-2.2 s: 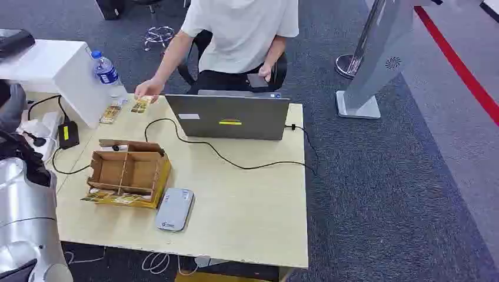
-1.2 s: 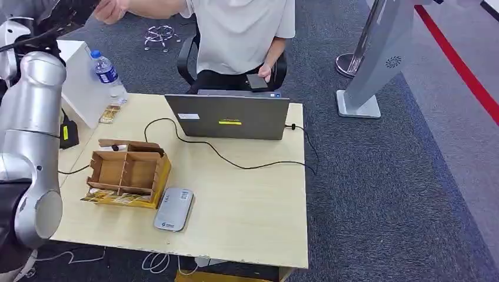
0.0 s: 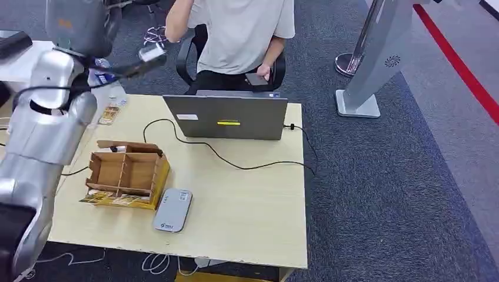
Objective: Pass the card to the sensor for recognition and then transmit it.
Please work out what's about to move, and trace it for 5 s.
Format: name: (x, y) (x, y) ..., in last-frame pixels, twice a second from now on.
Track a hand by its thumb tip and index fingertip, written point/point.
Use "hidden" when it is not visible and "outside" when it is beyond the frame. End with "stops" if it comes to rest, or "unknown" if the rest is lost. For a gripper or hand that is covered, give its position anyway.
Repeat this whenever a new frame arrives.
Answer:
gold printed card: hidden (143, 150) (145, 168) (175, 181) hidden hidden hidden hidden hidden hidden hidden
gold printed card: (125, 199) (125, 199) (125, 199) hidden hidden hidden hidden hidden hidden hidden (111, 203)
robot hand: outside (137, 157)/(141, 150) (141, 171)/(147, 164) (173, 185)/(181, 176) (167, 192)/(174, 185) (160, 199)/(167, 193) (169, 203)/(176, 197) (176, 208)/(183, 202) outside outside outside

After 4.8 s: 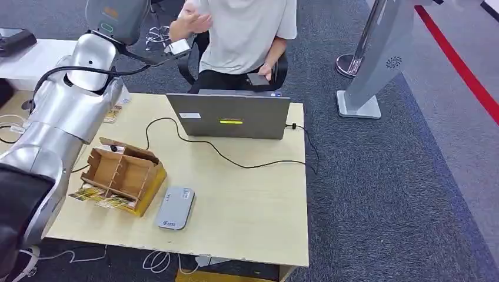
robot hand: outside outside (162, 24)/(162, 13) (148, 97)/(151, 75) (135, 170)/(140, 138) (121, 226)/(129, 186) (111, 217)/(116, 175) (110, 213)/(113, 177) (109, 199)/(112, 189) (110, 163)/(112, 154) (111, 127)/(112, 118)
human hand on the left: (189, 5)/(210, 16) (172, 25)/(178, 37) (158, 46)/(152, 58) (161, 68)/(153, 78) (163, 89)/(154, 97) (165, 107)/(155, 112) (165, 107)/(155, 111) (165, 106)/(156, 110) (167, 105)/(157, 109) (165, 101)/(152, 102) (164, 98)/(147, 96)

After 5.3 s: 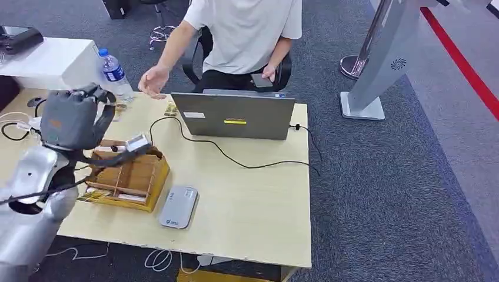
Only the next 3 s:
robot hand: (111, 105)/(112, 97) (132, 82)/(129, 54) (152, 58)/(146, 12) (108, 121)/(93, 65) outside outside outside
human hand on the left: (163, 97)/(143, 92) (158, 84)/(142, 76) (152, 71)/(141, 61) (139, 99)/(126, 91) (141, 101)/(131, 94) (144, 101)/(135, 94) (144, 101)/(136, 94)

